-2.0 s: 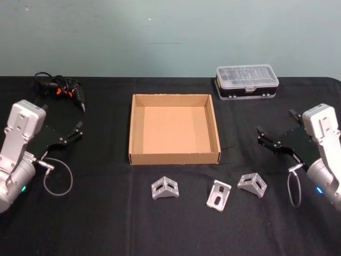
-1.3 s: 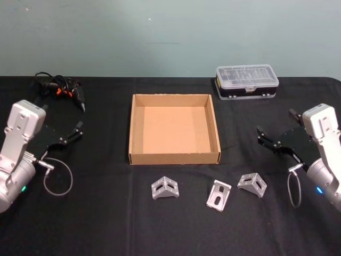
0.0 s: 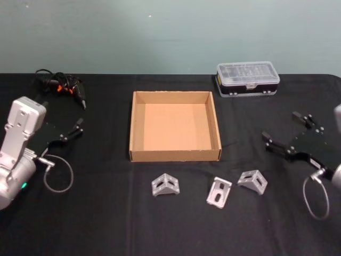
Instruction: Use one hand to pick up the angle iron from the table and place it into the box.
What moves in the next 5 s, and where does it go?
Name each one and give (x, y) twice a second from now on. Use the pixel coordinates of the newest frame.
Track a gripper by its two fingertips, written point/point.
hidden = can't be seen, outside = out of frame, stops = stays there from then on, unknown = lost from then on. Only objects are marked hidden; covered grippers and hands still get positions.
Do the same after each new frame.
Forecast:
silver angle bracket: (252, 184) (252, 184) (252, 184) (252, 184) (252, 183) (252, 182) (252, 180) (253, 179) (244, 165) (227, 143) (210, 120)
robot's right gripper: (264, 136)/(293, 117) (269, 184)/(290, 159) (257, 198)/(276, 172) (248, 190)/(266, 165) (243, 187)/(262, 164) (243, 187)/(262, 165) (244, 186)/(261, 165) (248, 181)/(257, 170) (248, 173)/(258, 162) (230, 131)/(240, 119) (203, 112)/(213, 102)

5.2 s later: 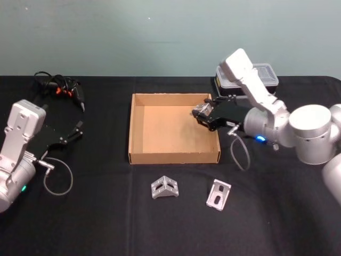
silver angle bracket: (204, 111) (197, 109) (194, 110) (195, 116) (195, 120) stops
robot's right gripper: (197, 111)/(207, 102) (187, 112)/(197, 103) (185, 111)/(194, 102) (182, 114)/(198, 99) (180, 116)/(201, 97) (193, 123)/(215, 102) (221, 161)/(241, 138) (221, 191)/(239, 165) (220, 199)/(236, 172) (211, 196)/(228, 169) (213, 193)/(227, 172)

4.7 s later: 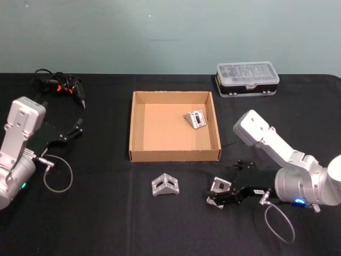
silver angle bracket: (219, 195) (218, 193) (217, 189) (209, 172) (195, 145) (180, 125) (170, 122) stops
robot's right gripper: (212, 196)/(229, 170) (214, 191)/(225, 174) (220, 185)/(223, 180) (217, 166)/(219, 164) (199, 137)/(201, 134) (183, 119)/(186, 116) (173, 117)/(176, 115) (173, 117)/(175, 115) (171, 118)/(176, 114) (166, 123)/(180, 110) (163, 125)/(184, 107)

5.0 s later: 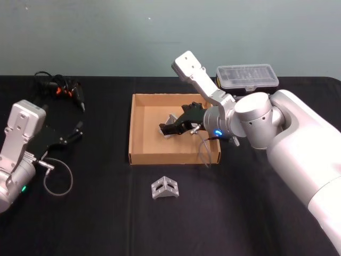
robot's right gripper: (163, 125)/(184, 107) (163, 125)/(184, 106) (173, 129)/(195, 109) (175, 160)/(193, 134) (168, 192)/(179, 160) (164, 197)/(172, 165) (162, 198)/(170, 167) (160, 200)/(169, 169) (160, 200)/(168, 168) (161, 195)/(167, 173) (162, 191)/(166, 176)

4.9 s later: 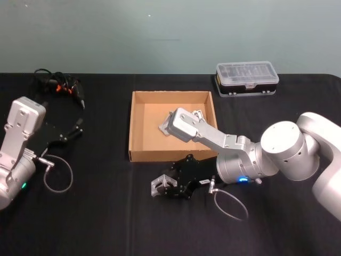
silver angle bracket: (164, 186) (163, 185) (163, 180) (166, 155) (186, 132) (193, 129) (191, 131) (190, 133) (191, 135) stops
robot's right gripper: (162, 191)/(166, 176) (162, 191)/(166, 176) (160, 188)/(164, 173) (163, 161)/(168, 146) (183, 134)/(190, 121) (190, 133)/(197, 121) (188, 135)/(195, 124) (187, 136)/(194, 125) (186, 137)/(195, 124) (183, 142)/(198, 120) (182, 134)/(199, 110)

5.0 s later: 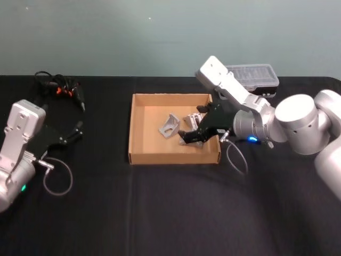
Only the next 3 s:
robot's right gripper: (182, 134)/(199, 110) (188, 122)/(208, 98) (189, 114)/(211, 90) (206, 103)/(235, 84) (211, 103)/(241, 84) stops

